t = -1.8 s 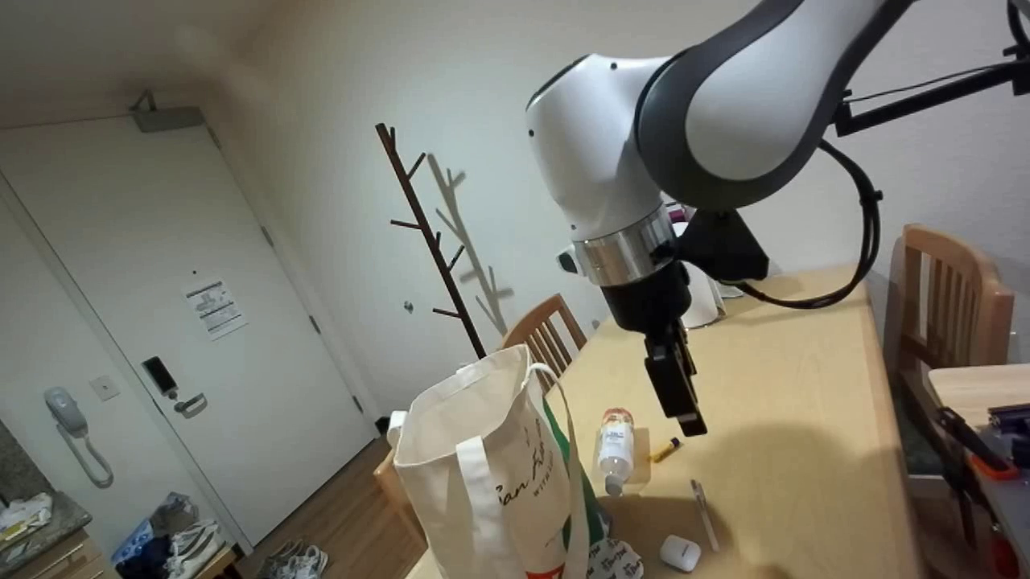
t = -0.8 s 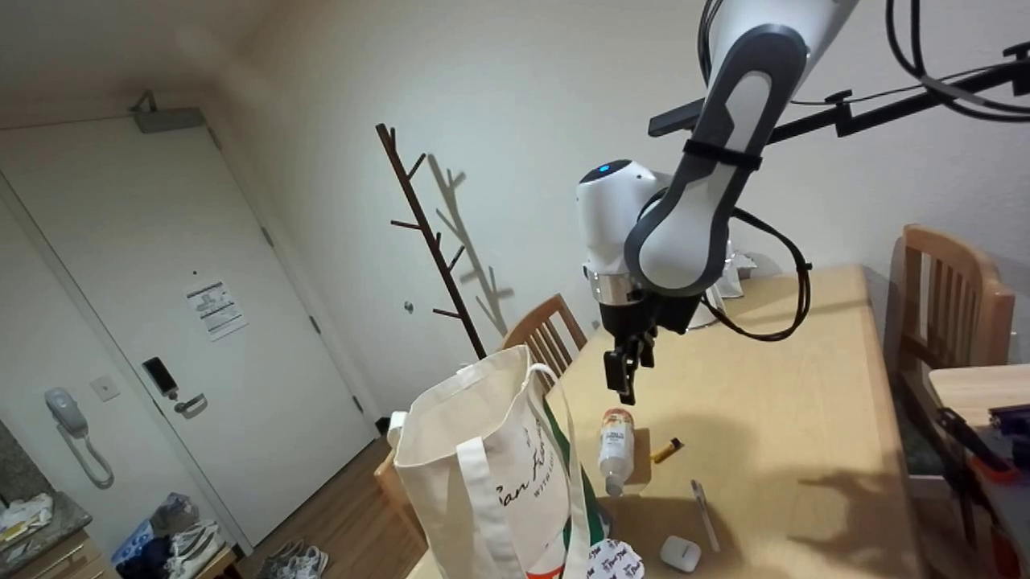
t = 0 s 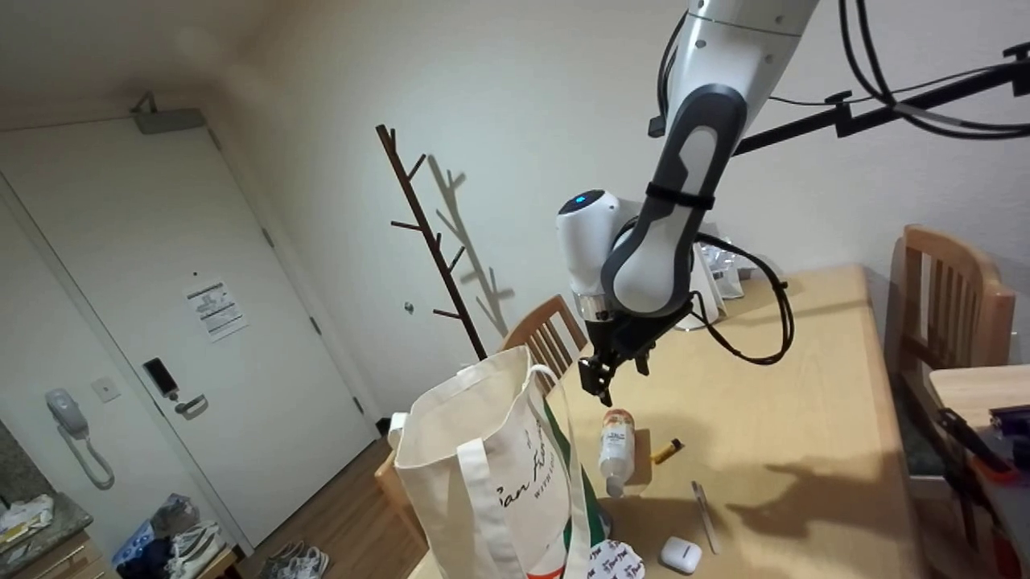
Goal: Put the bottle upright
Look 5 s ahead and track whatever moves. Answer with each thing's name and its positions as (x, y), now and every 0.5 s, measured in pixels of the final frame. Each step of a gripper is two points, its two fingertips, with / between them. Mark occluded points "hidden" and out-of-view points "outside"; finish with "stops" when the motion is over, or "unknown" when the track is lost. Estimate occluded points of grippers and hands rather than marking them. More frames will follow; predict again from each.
gripper: (642, 373)/(608, 402) (648, 388)/(606, 412) (638, 412)/(594, 433) (622, 431)/(579, 445) (610, 460)/(565, 469) (629, 470)/(584, 486) (633, 474)/(587, 494) (639, 476)/(593, 491) (618, 478)/(577, 482) (609, 499)/(589, 500) (619, 495)/(583, 498)

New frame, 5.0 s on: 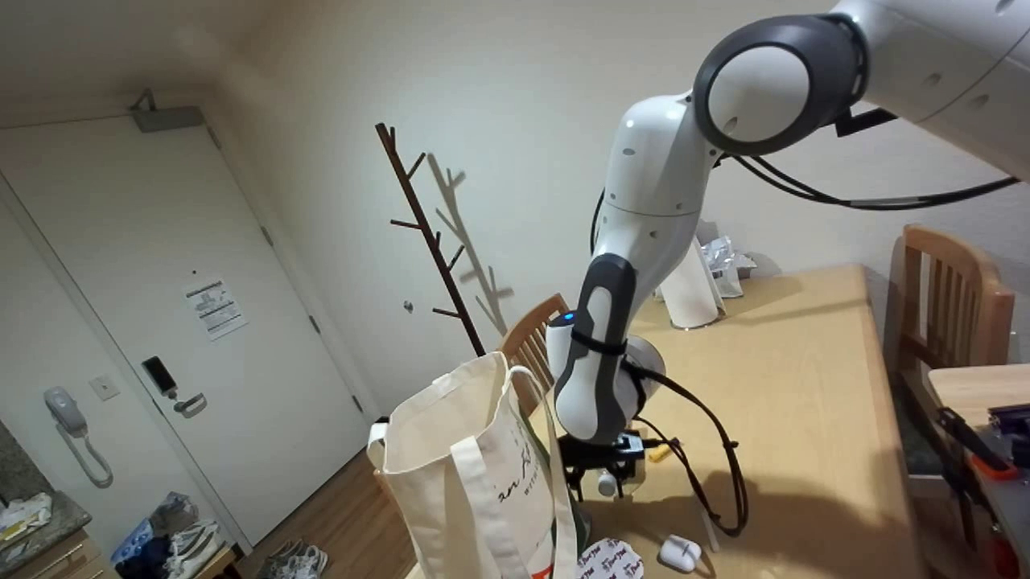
clear plastic bottle with white cap: (613, 449) (611, 450) (610, 450) (609, 451) (601, 451) (580, 447) (558, 443) (545, 444) (548, 454) stops
gripper: (619, 495)/(583, 498) (643, 485)/(595, 498) (645, 470)/(599, 486) (633, 470)/(590, 486) (630, 488)/(597, 499) (613, 494)/(601, 498) (593, 489)/(588, 490) (543, 446)/(539, 447) (544, 433)/(540, 434) (572, 428)/(551, 438) (586, 424)/(554, 439)

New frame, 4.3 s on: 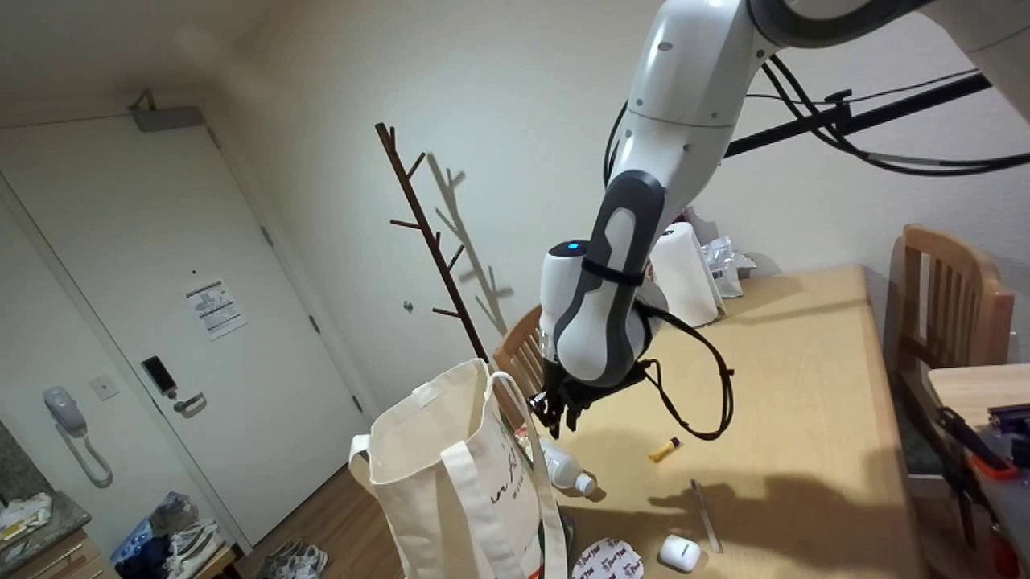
gripper: (569, 430)/(555, 436) (576, 427)/(550, 439) (611, 415)/(574, 437) (615, 420)/(582, 448) (611, 425)/(578, 453) (598, 426)/(566, 455) (595, 441)/(567, 472) (596, 456)/(569, 486) (599, 473)/(586, 489) (600, 475)/(591, 487) (590, 449)/(579, 460)

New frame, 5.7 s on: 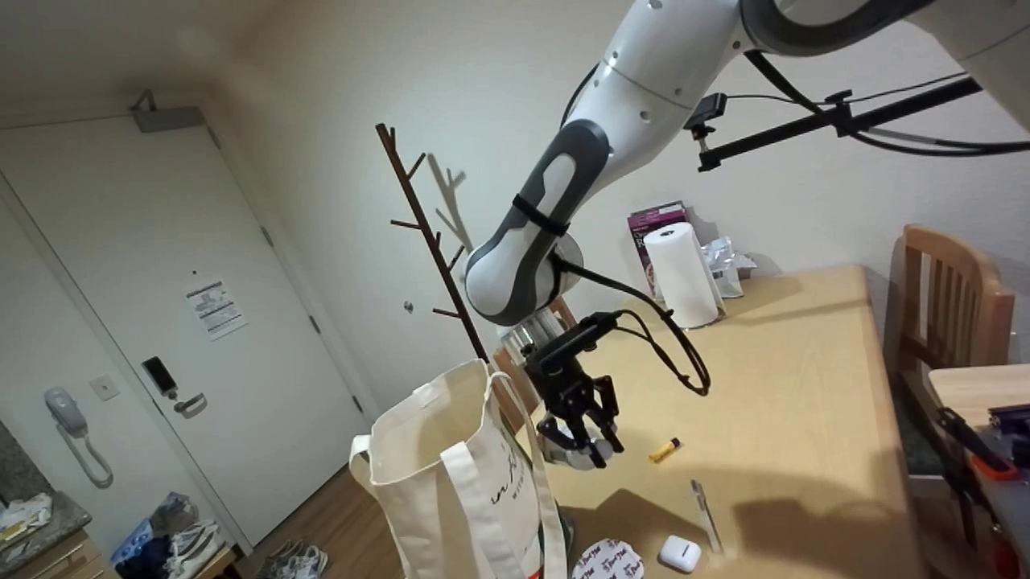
clear plastic bottle with white cap: (565, 445) (550, 456) (571, 478) (584, 483) (595, 485) (604, 486) (624, 477) (653, 473) (650, 455) (653, 428) (676, 426)
gripper: (619, 451)/(604, 465) (594, 470)/(580, 483) (617, 478)/(600, 490) (619, 460)/(599, 469) (622, 460)/(599, 469) (618, 459)/(592, 464) (617, 449)/(592, 452) (647, 441)/(623, 440) (643, 421)/(618, 419) (659, 366)/(636, 363) (666, 371)/(644, 369)

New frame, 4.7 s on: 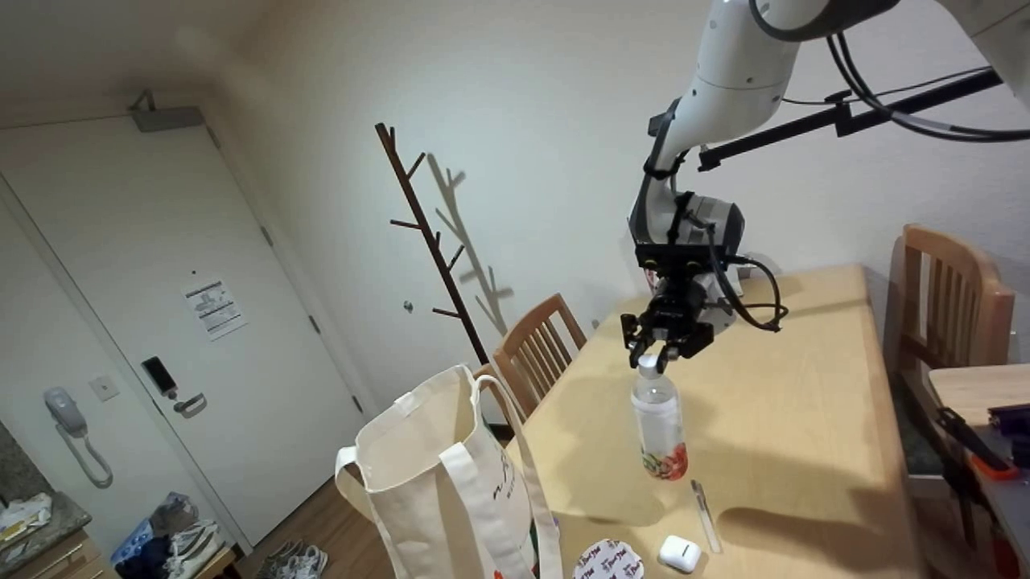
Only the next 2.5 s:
clear plastic bottle with white cap: (658, 423) (685, 428) (725, 448) (752, 473) (761, 471) (761, 471)
gripper: (660, 369)/(637, 365) (674, 371)/(653, 369) (707, 383)/(686, 382) (732, 411)/(710, 409) (744, 424)/(707, 418) (758, 419)/(694, 405)

